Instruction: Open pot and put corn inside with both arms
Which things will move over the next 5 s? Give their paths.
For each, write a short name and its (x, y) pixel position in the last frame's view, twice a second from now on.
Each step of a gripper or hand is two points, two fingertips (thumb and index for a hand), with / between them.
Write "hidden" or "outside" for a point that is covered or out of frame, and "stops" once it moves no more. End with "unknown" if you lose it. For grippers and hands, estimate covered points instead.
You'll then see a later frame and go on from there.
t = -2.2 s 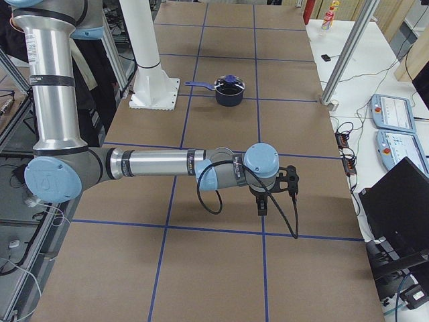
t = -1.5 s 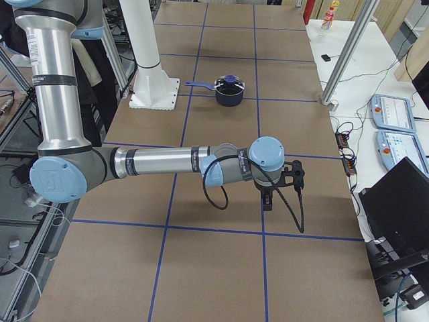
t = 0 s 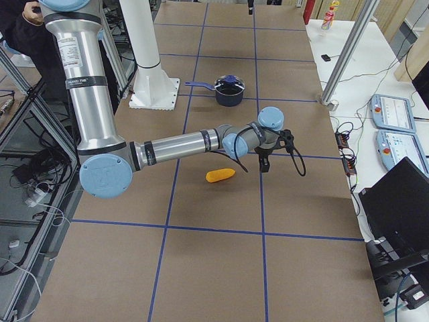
yellow corn cob: (221, 175) (221, 175) (221, 175) (221, 175) (221, 175) (221, 175) (221, 175) (221, 174) (222, 173) (224, 170) (230, 166)
left gripper: (265, 172)/(264, 167) (253, 175)/(252, 169) (240, 177)/(239, 171) (228, 179)/(227, 172) (225, 181)/(223, 173) (224, 181)/(222, 174) (224, 180)/(221, 174) (223, 179)/(221, 173) (224, 177)/(221, 172) (227, 175)/(224, 169) (232, 171)/(229, 166)
right gripper: (251, 15)/(251, 12) (247, 30)/(247, 27) (243, 45)/(243, 42) (239, 60)/(239, 57) (237, 69)/(237, 65) (237, 74)/(237, 70) (238, 78)/(238, 74) (238, 81)/(238, 77) stops
bystander's hand: (39, 6)/(42, 11) (41, 6)/(44, 10) (42, 5)/(47, 9) (44, 5)/(50, 9) (45, 5)/(52, 9) (47, 5)/(53, 8) stops

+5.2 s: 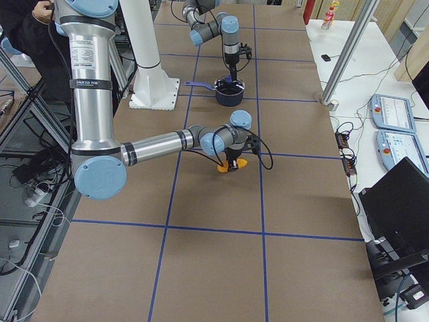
yellow corn cob: (232, 165) (233, 165) (234, 165) (234, 164) (238, 157) (241, 148) (241, 128) (240, 107) (239, 92) (237, 88) (236, 84)
glass lid with blue knob: (229, 84) (229, 84) (229, 83) (229, 82) (231, 76) (233, 70) hidden hidden hidden hidden (241, 43)
left gripper: (234, 170)/(231, 164) (235, 170)/(232, 164) (235, 169)/(232, 164) (235, 169)/(233, 164) (239, 161)/(236, 156) (242, 153)/(240, 148) (240, 132)/(239, 127) (238, 111)/(238, 106) (237, 96)/(237, 91) (234, 92)/(235, 87) (232, 88)/(233, 83)
right gripper: (235, 82)/(234, 78) (233, 81)/(233, 77) (232, 80)/(232, 76) (231, 78)/(231, 75) (233, 73)/(233, 69) (235, 67)/(235, 63) (239, 58)/(239, 55) (243, 49)/(243, 46) (245, 43)/(245, 40) stops

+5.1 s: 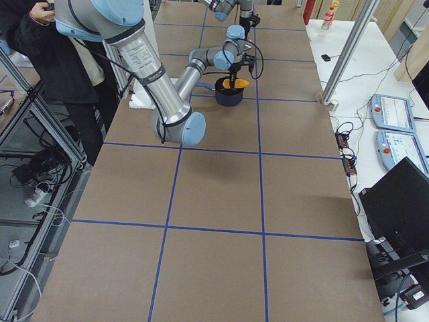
yellow corn cob: (235, 84) (234, 83) (232, 83) (231, 86) (230, 89) stops
left gripper: (232, 88)/(233, 82) (230, 87)/(231, 81) (229, 87)/(229, 82) (227, 90)/(227, 84) (239, 91)/(239, 86) (252, 94)/(252, 90) (267, 124)/(266, 119) (281, 153)/(280, 149) (276, 172)/(275, 167) (267, 189)/(267, 185) (260, 205)/(260, 200)
right gripper: (244, 40)/(244, 37) (244, 37)/(244, 34) (245, 33)/(245, 29) (245, 26)/(245, 24) (247, 22)/(247, 19) (248, 17)/(248, 15) outside outside outside outside outside

